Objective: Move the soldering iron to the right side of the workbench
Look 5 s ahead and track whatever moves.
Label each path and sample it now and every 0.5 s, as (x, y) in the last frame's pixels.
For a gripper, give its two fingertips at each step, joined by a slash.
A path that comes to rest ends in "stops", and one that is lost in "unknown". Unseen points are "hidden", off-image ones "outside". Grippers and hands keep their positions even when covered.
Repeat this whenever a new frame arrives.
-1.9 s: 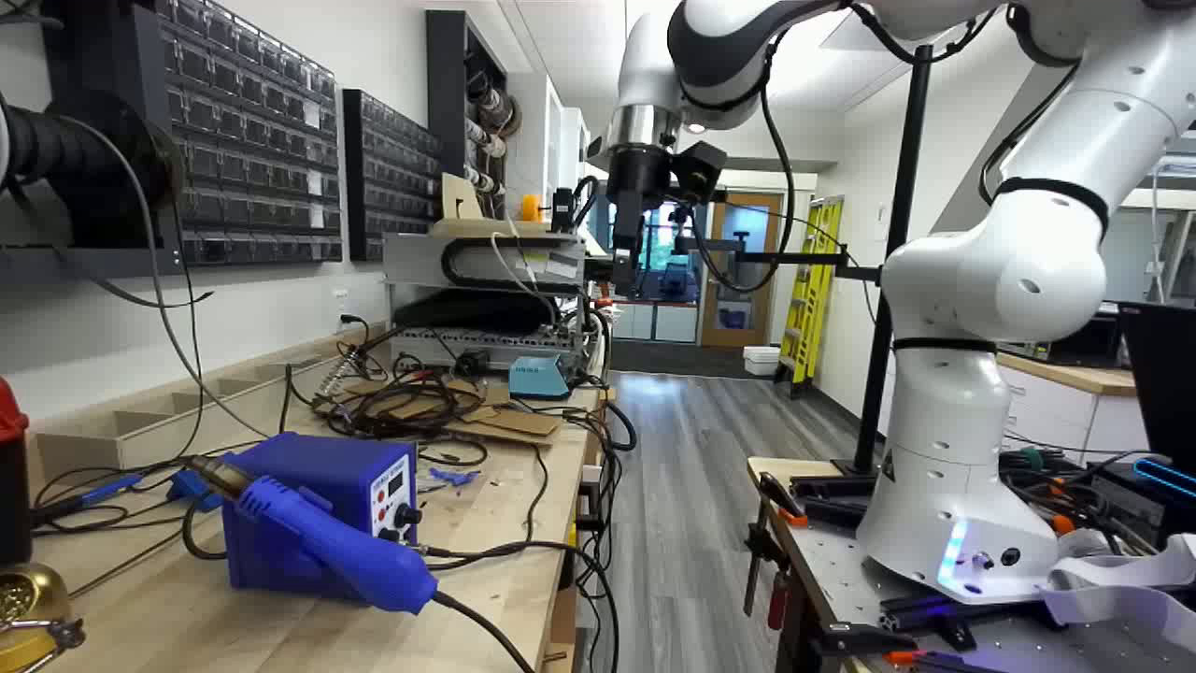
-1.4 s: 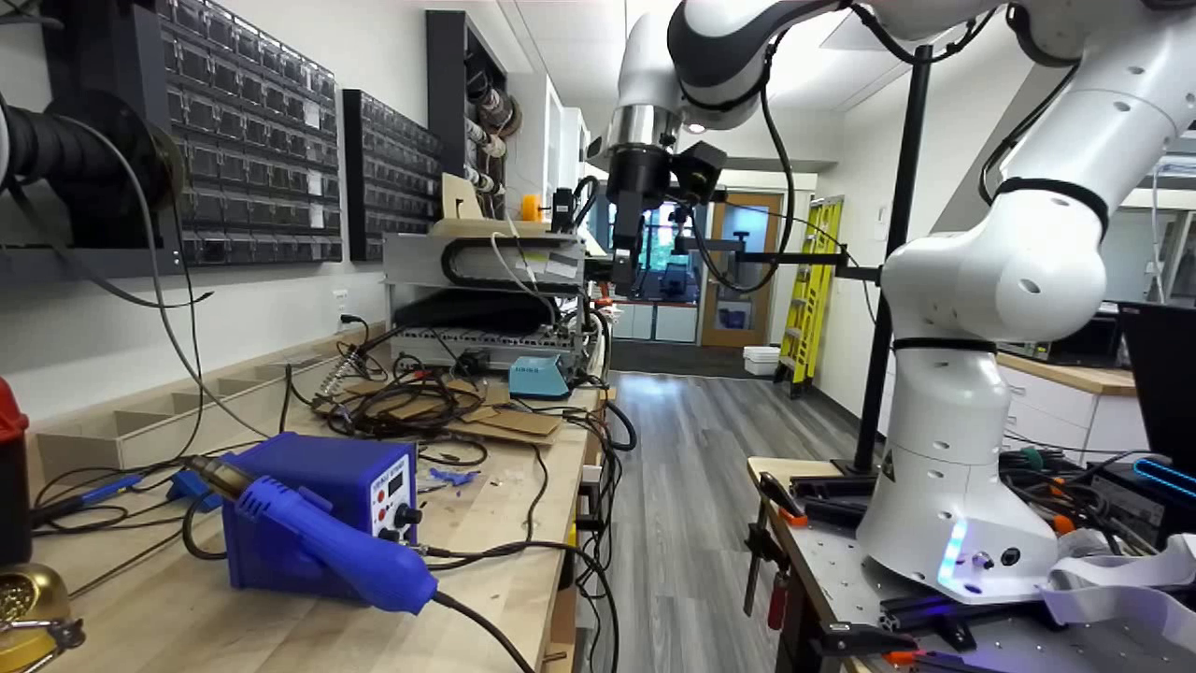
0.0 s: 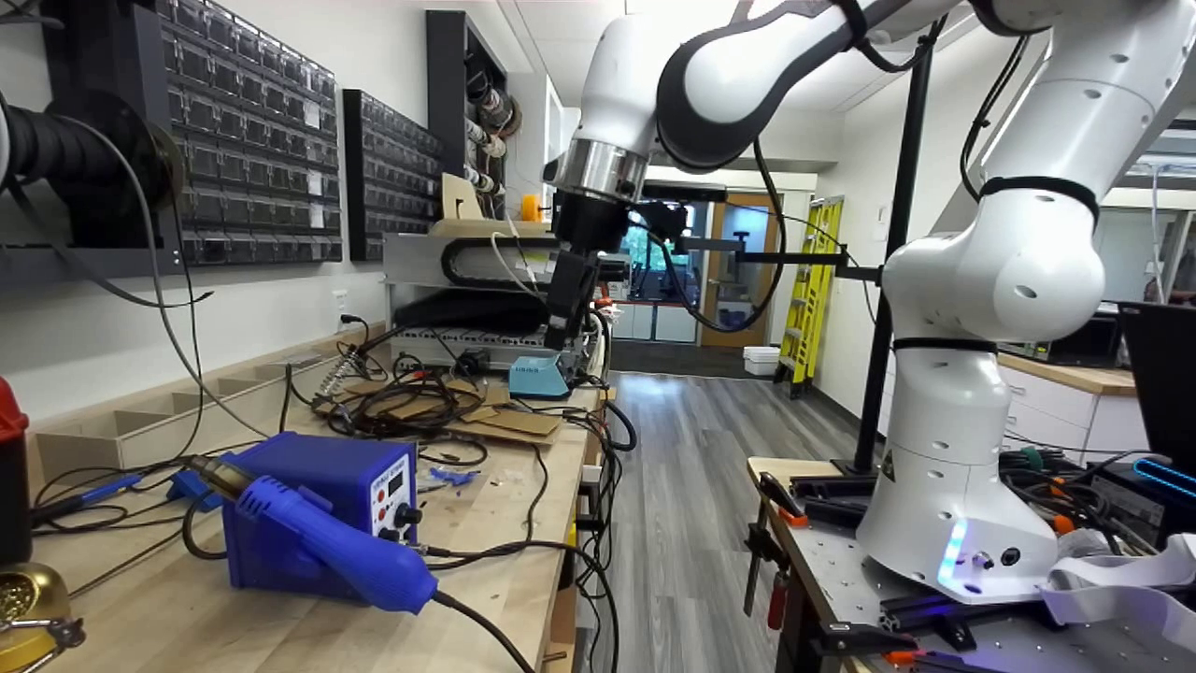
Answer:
gripper: (568, 333)/(554, 344) (546, 357)/(522, 378) (523, 375)/(493, 400) (522, 376)/(492, 401) (521, 406)/(494, 438) (494, 431)/(464, 469) (445, 452)/(402, 492) (407, 486)/(355, 532) (381, 505)/(321, 553) (373, 530)/(309, 580) (368, 552)/(316, 594)

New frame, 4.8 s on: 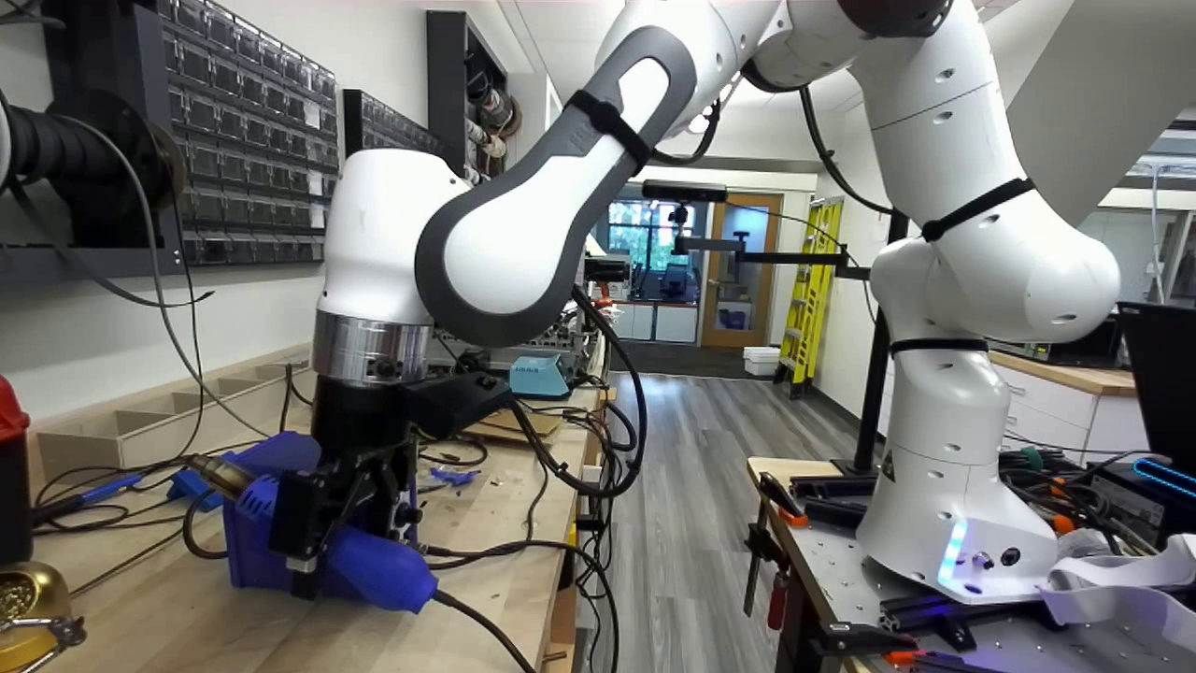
blue hot-air soldering iron: (318, 533) (312, 534) (305, 528) (292, 475) (295, 413) (317, 366) (359, 349) (393, 355) (421, 369) (432, 408) (442, 447)
gripper: (372, 541)/(308, 591) (359, 556)/(326, 584) (351, 554)/(324, 576) (340, 508)/(312, 525) (325, 440)/(296, 450) (350, 393)/(324, 399) (394, 368)/(372, 374) (430, 365)/(412, 373) (455, 386)/(438, 395) (472, 430)/(457, 442) (480, 463)/(467, 477)

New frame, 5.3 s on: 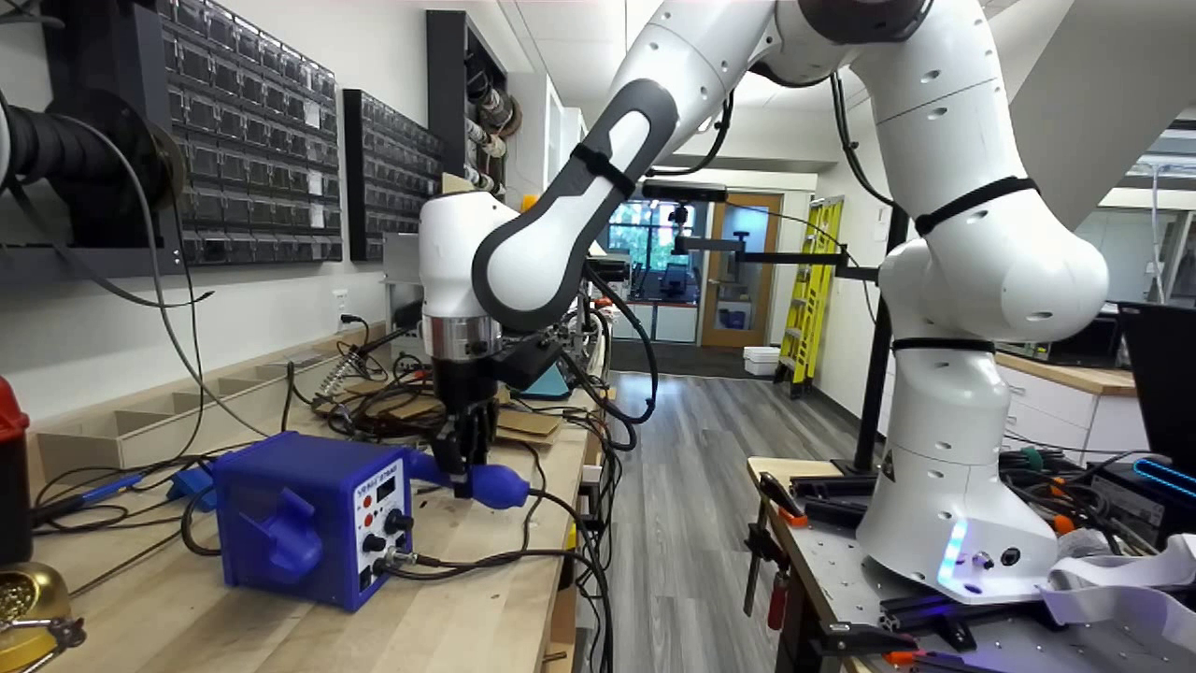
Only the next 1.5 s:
blue hot-air soldering iron: (448, 473) (444, 491) (434, 507) (430, 511)
gripper: (477, 478)/(465, 493) (473, 497)/(461, 512) (469, 486)/(445, 513) (465, 457)/(434, 488)

